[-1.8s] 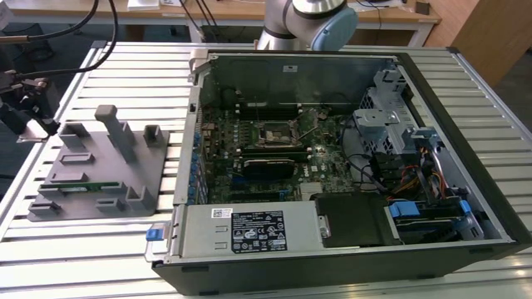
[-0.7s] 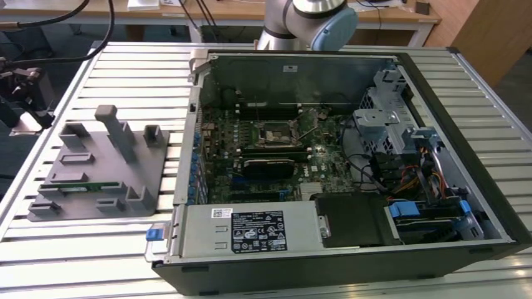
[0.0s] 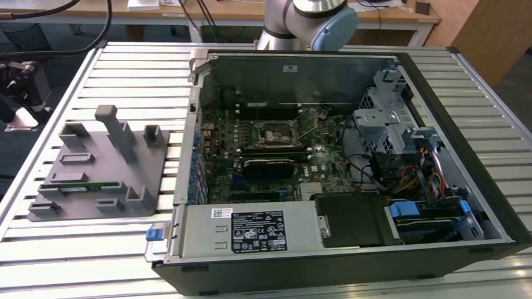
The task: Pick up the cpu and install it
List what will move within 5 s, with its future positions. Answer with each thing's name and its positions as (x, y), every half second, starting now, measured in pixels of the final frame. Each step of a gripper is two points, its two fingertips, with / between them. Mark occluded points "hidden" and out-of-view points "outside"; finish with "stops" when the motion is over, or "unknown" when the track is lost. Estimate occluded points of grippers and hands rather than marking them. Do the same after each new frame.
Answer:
silver square CPU: (22, 120) (18, 117) (15, 114) (12, 111) (9, 108) (7, 104) (4, 100) (2, 97) (1, 94) (0, 90) hidden
gripper: (53, 128)/(25, 128) (50, 125)/(23, 125) (48, 122)/(20, 122) (46, 120)/(17, 119) (43, 117)/(15, 117) (41, 114)/(12, 114) (38, 110)/(9, 110) (35, 107)/(5, 107) (32, 103)/(2, 103) (29, 100)/outside (25, 95)/outside

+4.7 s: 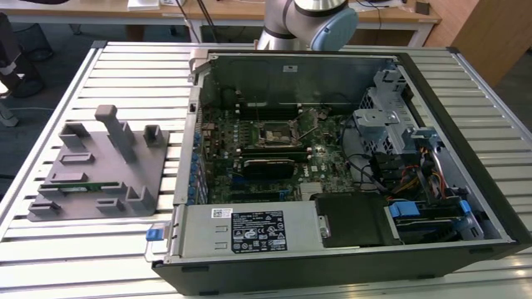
silver square CPU: (0, 89) hidden hidden hidden hidden hidden hidden hidden (1, 61) (4, 61) (7, 61)
gripper: (28, 98)/outside (23, 93)/outside (17, 85)/outside (11, 78)/outside (9, 76)/outside (11, 76)/outside (17, 76)/outside (22, 76)/outside (28, 76)/outside (34, 76)/(1, 75) (40, 76)/(7, 75)

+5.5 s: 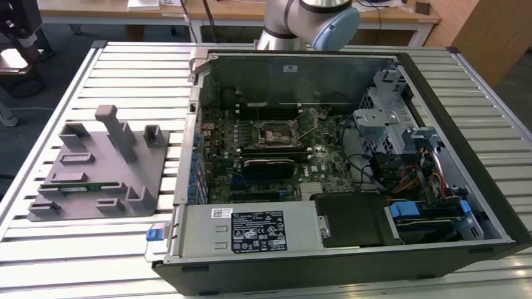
silver square CPU: (11, 61) (16, 61) (21, 61) (29, 61) (36, 61) (44, 61) (51, 61) (59, 61) (66, 61) (74, 61) (81, 61)
gripper: (46, 76)/(13, 75) (52, 76)/(19, 75) (58, 76)/(25, 75) (64, 75)/(31, 75) (70, 75)/(38, 75) (77, 75)/(44, 75) (84, 75)/(52, 75) (91, 75)/(59, 75) (98, 75)/(65, 74) (104, 75)/(72, 74) (111, 75)/(79, 74)

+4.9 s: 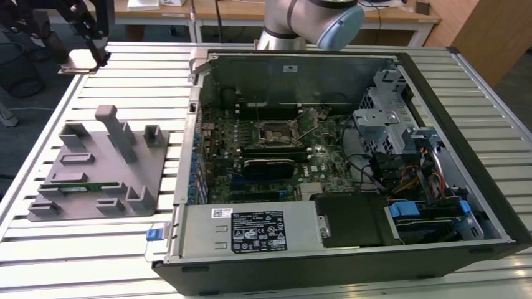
silver square CPU: (80, 61) (87, 61) (96, 61) (103, 61) (110, 61) (116, 61) (122, 61) (130, 61) (138, 61) (149, 61) (161, 61)
gripper: (110, 75)/(78, 74) (116, 75)/(84, 74) (123, 75)/(91, 74) (129, 75)/(98, 74) (136, 75)/(104, 74) (142, 75)/(111, 74) (148, 74)/(117, 74) (155, 74)/(123, 74) (161, 74)/(130, 74) (170, 74)/(139, 74) (186, 74)/(156, 73)

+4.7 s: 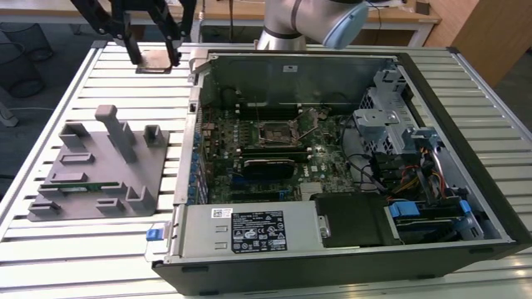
silver square CPU: (154, 61) (165, 61) (177, 61) (188, 61) (200, 61) (213, 61) (224, 61) (235, 61) (240, 60) (244, 60) (248, 60)
gripper: (176, 74)/(145, 74) (191, 74)/(160, 73) (200, 74)/(169, 73) (210, 74)/(180, 73) (221, 74)/(191, 73) (231, 73)/(201, 73) (241, 73)/(211, 73) (251, 73)/(221, 73) (256, 73)/(227, 72) (260, 72)/(230, 71) (264, 71)/(234, 71)

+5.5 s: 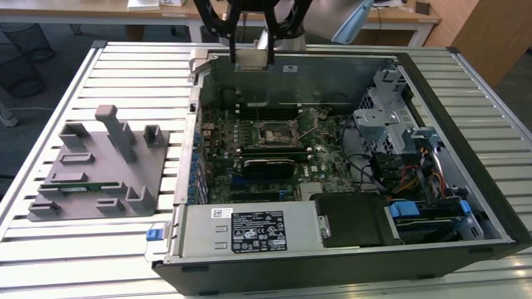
silver square CPU: (251, 59) (253, 59) (255, 58) (260, 56) (269, 54) (274, 53) (280, 52) (287, 51) (295, 51) (299, 50) (302, 50)
gripper: (266, 71)/(237, 71) (268, 71)/(239, 71) (270, 69)/(241, 69) (275, 67)/(246, 67) (281, 66)/(253, 65) (286, 64)/(258, 63) (293, 63)/(265, 62) (299, 62)/(272, 61) (306, 61)/(278, 61) (311, 61)/(284, 60) (312, 61)/(285, 60)

